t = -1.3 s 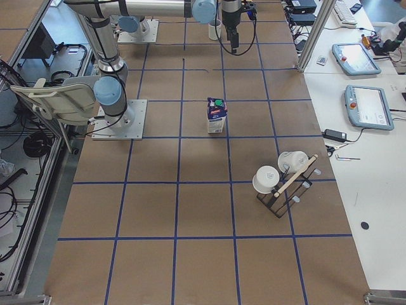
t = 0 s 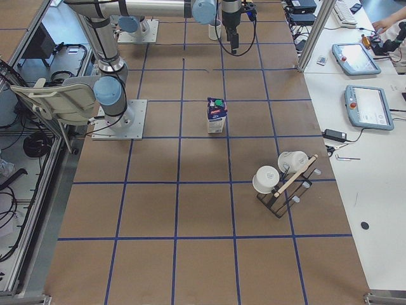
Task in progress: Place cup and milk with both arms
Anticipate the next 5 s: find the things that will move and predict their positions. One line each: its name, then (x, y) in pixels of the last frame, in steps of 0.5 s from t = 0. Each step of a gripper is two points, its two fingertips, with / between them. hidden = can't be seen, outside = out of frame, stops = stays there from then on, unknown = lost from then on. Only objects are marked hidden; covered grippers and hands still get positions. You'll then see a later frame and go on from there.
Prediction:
blue and white milk carton: (216, 116) (216, 116) (216, 116) (216, 116) (216, 116) (216, 116) (217, 115) (218, 112) (219, 110) (217, 99) (216, 85)
white cup: (214, 30) (214, 30) (214, 30) (214, 30) (214, 30) (214, 30) (214, 30) (214, 29) (214, 27) (228, 34) (241, 45)
left gripper: (235, 53)/(234, 48) (235, 54)/(234, 49) (235, 55)/(234, 50) (234, 58)/(234, 53) (229, 77)/(229, 72) (225, 97)/(224, 91) (221, 112)/(220, 105) (221, 107)/(220, 101) (221, 102)/(220, 98) (219, 91)/(219, 86) (218, 76)/(218, 72)
right gripper: outside outside outside outside outside outside (213, 29)/(213, 25) (213, 28)/(213, 24) (214, 27)/(214, 24) (227, 34)/(227, 30) (240, 44)/(240, 41)

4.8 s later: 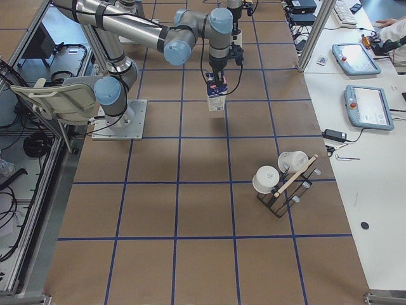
blue and white milk carton: (216, 92) (217, 77) (221, 69) (234, 68) (247, 66) (247, 65) (249, 64) (250, 65) stops
white cup: (236, 39) (247, 53) (247, 61) hidden hidden hidden hidden hidden hidden (247, 63) (247, 63)
left gripper: (218, 84)/(218, 79) (219, 67)/(218, 63) (223, 60)/(223, 56) (236, 59)/(236, 55) (250, 57)/(249, 53) (250, 56)/(249, 53) (252, 56)/(251, 52) (253, 54)/(253, 49) (255, 52)/(254, 47) (252, 50)/(251, 46) (239, 51)/(239, 47)
right gripper: (235, 38)/(235, 35) (246, 52)/(246, 48) (247, 58)/(247, 55) outside outside outside outside outside outside outside outside

